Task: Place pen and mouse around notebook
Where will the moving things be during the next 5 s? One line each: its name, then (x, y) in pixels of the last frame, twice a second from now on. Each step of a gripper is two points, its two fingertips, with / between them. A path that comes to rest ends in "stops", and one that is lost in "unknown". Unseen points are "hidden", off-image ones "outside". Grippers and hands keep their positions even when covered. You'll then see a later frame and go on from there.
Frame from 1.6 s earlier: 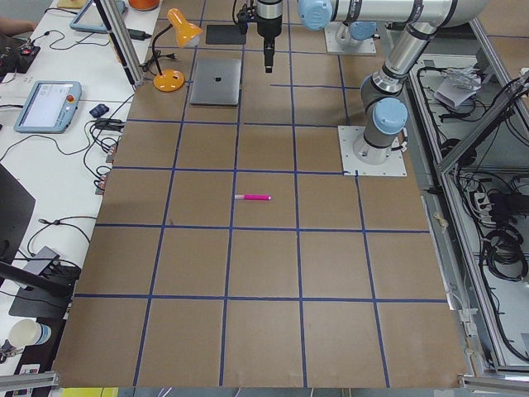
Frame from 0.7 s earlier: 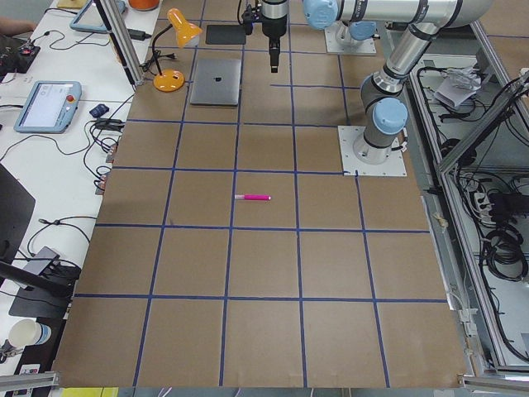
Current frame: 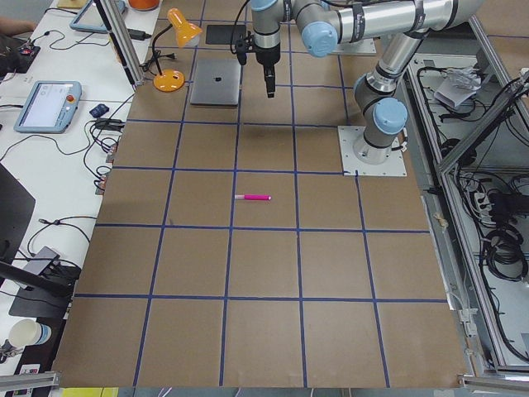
pink pen: (253, 197) (253, 197) (253, 197) (253, 197) (253, 197) (253, 197) (251, 197) (247, 197) (242, 192) (241, 169) (241, 145)
white computer mouse: hidden hidden (264, 8) (264, 8) (264, 8) (264, 8) (264, 8) (264, 8) (264, 7) (252, 14) (238, 22)
right gripper: (271, 97)/(270, 90) (266, 133)/(266, 125) (262, 167)/(262, 159) (258, 184)/(258, 176) (255, 198)/(255, 190) (252, 200)/(252, 192) (248, 202)/(248, 194) (244, 201)/(244, 195) (241, 194)/(240, 190) (241, 171)/(239, 168) (242, 146)/(239, 144)
left gripper: outside outside outside outside outside outside (264, 11)/(264, 4) (264, 11)/(264, 5) (264, 10)/(264, 5) (252, 17)/(252, 11) (238, 25)/(238, 20)

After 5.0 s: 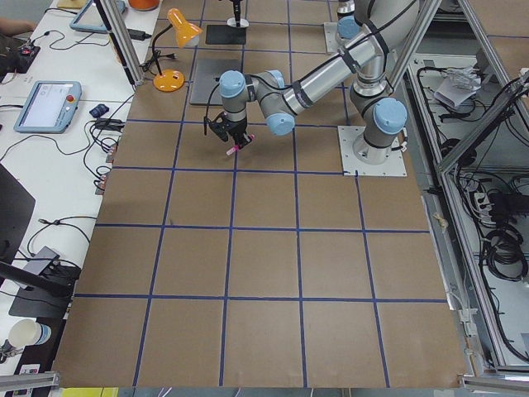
pink pen: (241, 145) (243, 127) (245, 109) (248, 95) (252, 89) (256, 83) (258, 81) stops
white computer mouse: (238, 22) (234, 26) (230, 30) (226, 32) (226, 32) (226, 32) (226, 32) (226, 32) (226, 32) hidden hidden
right gripper: (242, 146)/(239, 143) (245, 128)/(241, 126) (248, 110)/(244, 108) (251, 95)/(247, 94) (254, 88)/(250, 88) (258, 82)/(254, 81) (261, 80)/(255, 79) (262, 80)/(255, 79) (262, 81)/(254, 79) (252, 88)/(245, 85) (245, 92)/(240, 88)
left gripper: (238, 26)/(238, 20) (234, 29)/(234, 23) (230, 32)/(230, 26) (226, 35)/(226, 28) outside outside outside outside outside outside outside

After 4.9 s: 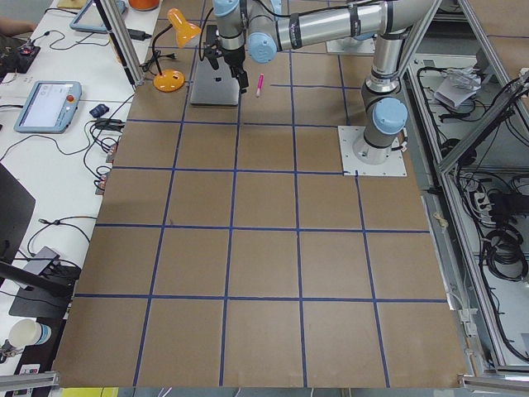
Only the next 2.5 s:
right gripper: (245, 93)/(239, 88) (247, 91)/(243, 86) (250, 89)/(247, 84) (252, 88)/(251, 81) (254, 85)/(253, 78) (255, 83)/(255, 76)

